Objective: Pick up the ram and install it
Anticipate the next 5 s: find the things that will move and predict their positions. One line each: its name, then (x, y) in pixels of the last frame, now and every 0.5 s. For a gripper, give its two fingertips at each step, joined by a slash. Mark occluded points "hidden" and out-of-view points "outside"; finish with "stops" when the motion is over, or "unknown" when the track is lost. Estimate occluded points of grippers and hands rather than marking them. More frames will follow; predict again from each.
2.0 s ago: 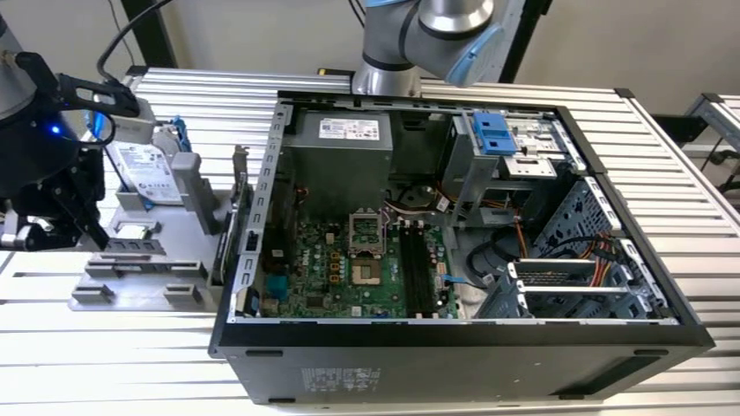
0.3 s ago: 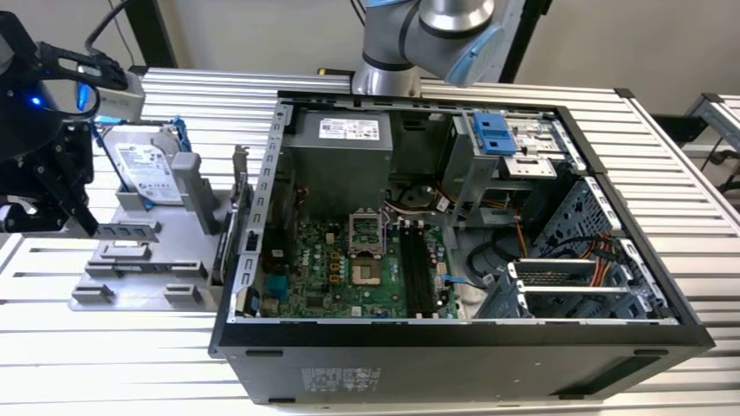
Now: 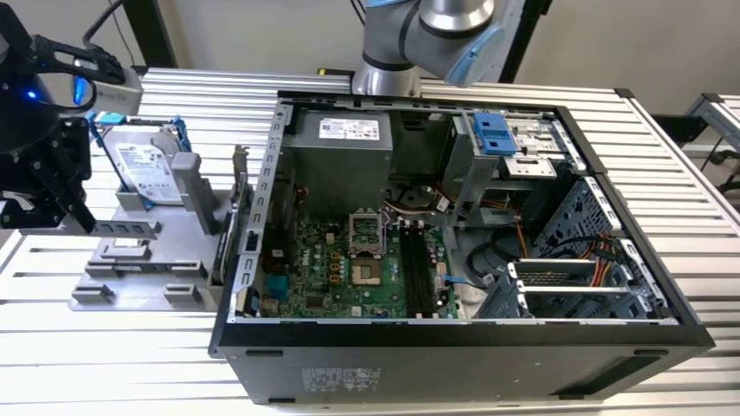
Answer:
RAM stick: (88, 228) (82, 223) (78, 217) (73, 211) (67, 204) (62, 196) (56, 183) (54, 174) (58, 169) (62, 164) (66, 159)
gripper: (83, 228)/(83, 228) (79, 223)/(79, 223) (75, 218)/(75, 218) (70, 212)/(70, 212) (66, 204)/(66, 204) (64, 194)/(64, 194) (62, 182)/(62, 182) (59, 169)/(59, 169) (57, 159)/(57, 159) (55, 156)/(55, 156) (63, 156)/(63, 156)

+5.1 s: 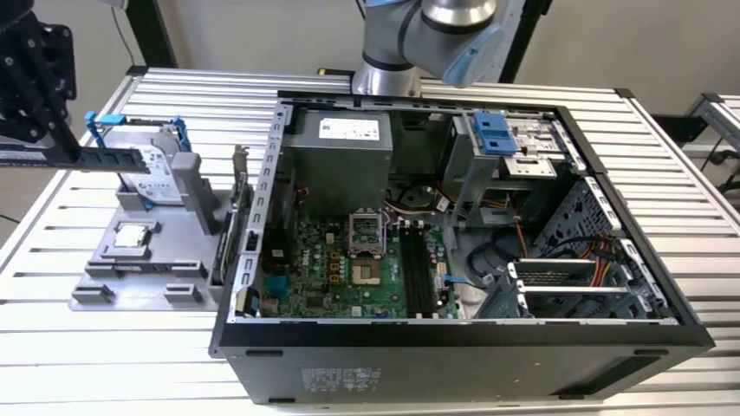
RAM stick: (67, 158) (78, 158) (88, 158) (101, 158) (114, 158) (127, 159) (140, 159) (154, 159) (168, 159) (181, 159) (193, 159)
gripper: (66, 156)/(66, 156) (79, 156)/(79, 156) (90, 157)/(90, 157) (101, 157)/(101, 157) (115, 157)/(115, 157) (128, 157)/(128, 157) (142, 158)/(142, 158) (155, 158)/(155, 158) (168, 158)/(168, 158) (182, 158)/(182, 158) (195, 159)/(195, 159)

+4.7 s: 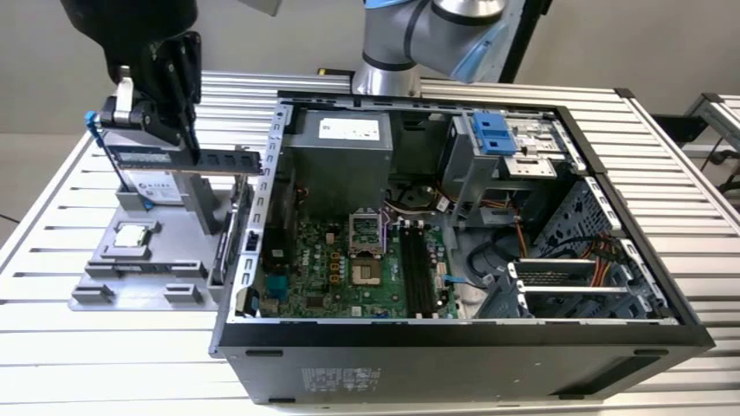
RAM stick: (186, 159) (197, 159) (208, 159) (220, 158) (231, 157) (243, 156) (255, 156) (267, 155) (280, 155) (293, 155) (307, 155)
gripper: (187, 159)/(187, 159) (200, 159)/(200, 159) (212, 159)/(212, 159) (224, 159)/(224, 159) (235, 157)/(235, 157) (246, 156)/(246, 156) (256, 155)/(256, 155) (267, 154)/(267, 154) (280, 154)/(280, 154) (293, 155)/(293, 155) (306, 155)/(306, 155)

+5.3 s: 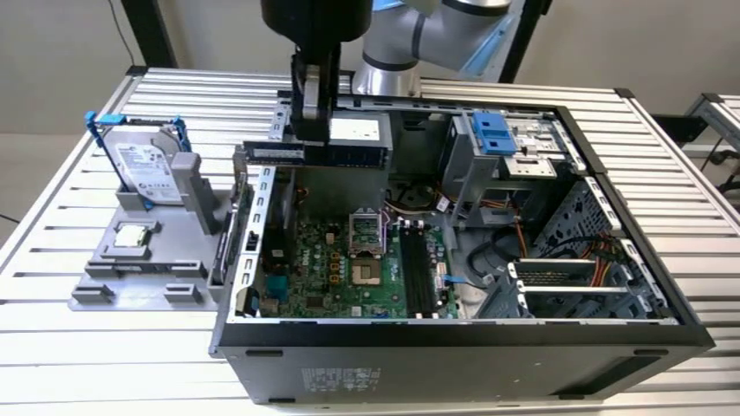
RAM stick: (316, 155) (328, 154) (341, 153) (355, 153) (369, 153) (384, 153) (398, 153) (413, 153) (424, 153) (433, 153) (442, 153)
gripper: (315, 155)/(315, 155) (328, 155)/(328, 155) (341, 154)/(341, 154) (355, 153)/(355, 153) (369, 152)/(369, 152) (385, 152)/(385, 152) (401, 152)/(401, 152) (413, 152)/(413, 152) (423, 153)/(423, 153) (434, 153)/(434, 153) (441, 153)/(441, 153)

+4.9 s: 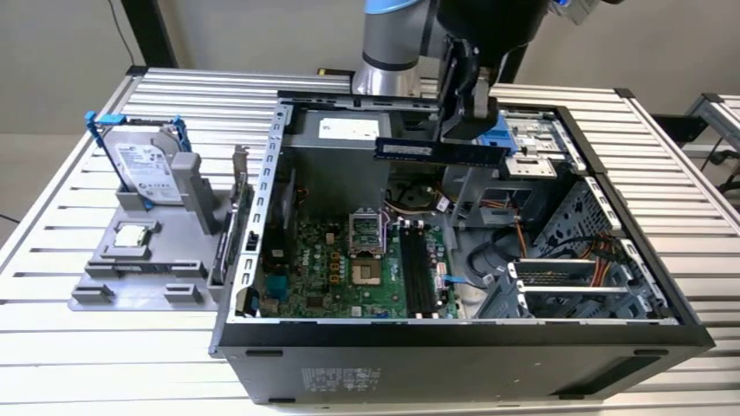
RAM stick: (441, 153) (446, 153) (453, 153) (465, 153) (470, 153) stops
gripper: (440, 153)/(440, 153) (442, 153)/(442, 153) (451, 153)/(451, 153) (463, 153)/(463, 153) (469, 153)/(469, 153) stops

